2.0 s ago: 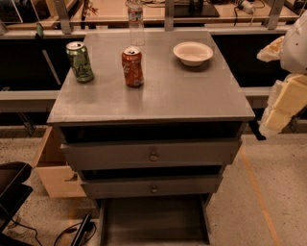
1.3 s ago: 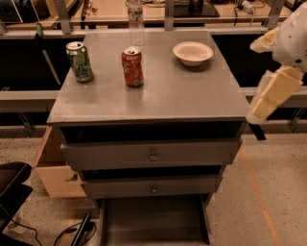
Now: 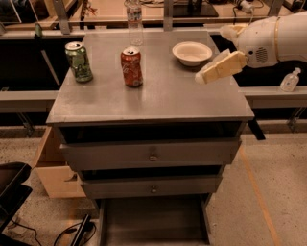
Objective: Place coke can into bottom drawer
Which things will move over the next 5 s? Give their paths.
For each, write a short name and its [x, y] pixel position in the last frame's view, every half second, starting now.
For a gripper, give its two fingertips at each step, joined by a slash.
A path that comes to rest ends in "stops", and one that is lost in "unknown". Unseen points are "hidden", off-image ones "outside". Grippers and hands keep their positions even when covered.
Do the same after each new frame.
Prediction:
red coke can: [132, 67] [132, 67] [132, 67] [132, 67] [132, 67] [132, 66] [131, 63] [130, 63] [130, 59] [147, 51] [171, 79]
robot gripper: [198, 79]/[222, 31] [194, 78]/[218, 31] [168, 75]/[188, 30] [142, 75]/[162, 32] [130, 74]/[151, 37] [124, 70]/[140, 45] [122, 65]/[131, 49] [121, 64]/[130, 49] [121, 60]/[130, 46] [136, 53]/[147, 36] [159, 81]/[170, 63]

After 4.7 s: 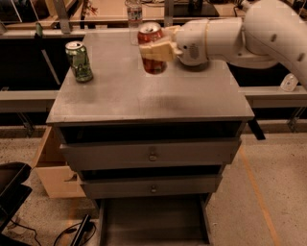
red coke can: [152, 48] [180, 94] [208, 140] [226, 171] [211, 176] [187, 186] [174, 201] [172, 214] [175, 219] [170, 220] [164, 222]
robot gripper: [141, 50]/[153, 33] [168, 97]/[179, 78] [195, 143]/[206, 123] [213, 174]/[223, 153] [199, 179]/[209, 157] [177, 192]/[186, 168] [167, 210]/[173, 184] [167, 223]/[171, 198] [170, 226]/[174, 204] [165, 227]/[168, 206] [159, 230]/[162, 210]

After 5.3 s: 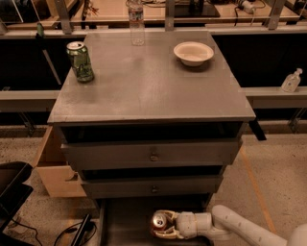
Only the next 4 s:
red coke can: [159, 224] [157, 224] [149, 224] [137, 224] [128, 225] [124, 227] [124, 227] [124, 231] [125, 234]
robot gripper: [154, 233]/[157, 213] [153, 233]/[155, 213] [144, 233]/[147, 213] [133, 233]/[136, 214] [125, 235]/[127, 216] [121, 237]/[123, 217] [121, 237]/[123, 218] [122, 242]/[122, 218] [125, 244]/[122, 212]

